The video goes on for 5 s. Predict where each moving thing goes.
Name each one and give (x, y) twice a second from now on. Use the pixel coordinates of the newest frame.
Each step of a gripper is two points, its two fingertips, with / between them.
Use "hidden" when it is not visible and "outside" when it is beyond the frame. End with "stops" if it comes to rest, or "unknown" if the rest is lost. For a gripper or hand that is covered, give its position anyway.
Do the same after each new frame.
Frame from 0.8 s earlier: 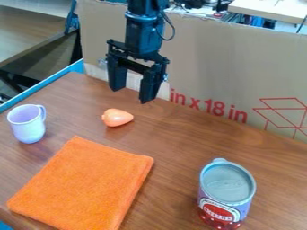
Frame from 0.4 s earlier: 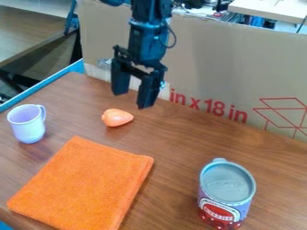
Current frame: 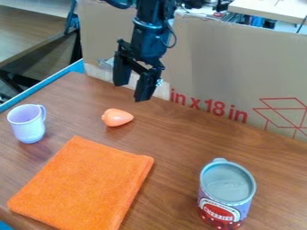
orange toy carrot: (117, 118) (117, 118) (117, 118) (115, 117) (116, 116) (87, 117) (35, 119) hidden hidden hidden (0, 166)
black robot gripper: (120, 85)/(141, 100) (113, 90)/(132, 104) (109, 104)/(129, 116) (107, 111)/(126, 123) (110, 113)/(127, 123) (81, 115)/(100, 124) (27, 117)/(51, 128) (16, 134)/(31, 145) (5, 152)/(11, 163) (0, 154)/(5, 166) (0, 145)/(8, 160)

